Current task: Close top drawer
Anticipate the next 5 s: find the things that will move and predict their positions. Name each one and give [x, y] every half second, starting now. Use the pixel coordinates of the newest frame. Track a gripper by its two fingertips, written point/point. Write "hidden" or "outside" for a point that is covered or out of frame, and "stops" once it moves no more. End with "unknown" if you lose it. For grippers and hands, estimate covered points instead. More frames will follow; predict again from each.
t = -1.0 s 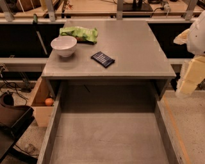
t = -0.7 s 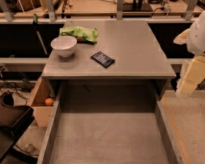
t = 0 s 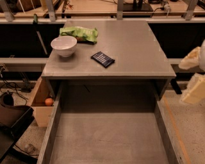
grey wooden drawer: [108, 126] [108, 126] [108, 126] [108, 126] [108, 126] [108, 126] [109, 126] [108, 125] [109, 125] [109, 118] [109, 113]
robot gripper with yellow fingers: [180, 66]/[182, 102] outside outside outside outside outside outside outside outside outside [142, 163]/[143, 163]

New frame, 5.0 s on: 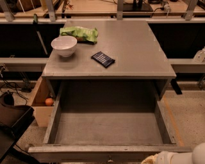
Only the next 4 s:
grey wooden drawer: [109, 113] [108, 108] [108, 103] [108, 103] [108, 103] [108, 101] [107, 96] [108, 93] [108, 86]
robot gripper with yellow fingers: [142, 163]/[143, 163] [133, 155]/[133, 157] [124, 146]/[124, 151] [125, 150]/[126, 154] [129, 160]/[130, 163] [126, 152]/[126, 156] [122, 140]/[122, 144] [119, 128]/[120, 132] [117, 119]/[117, 123]

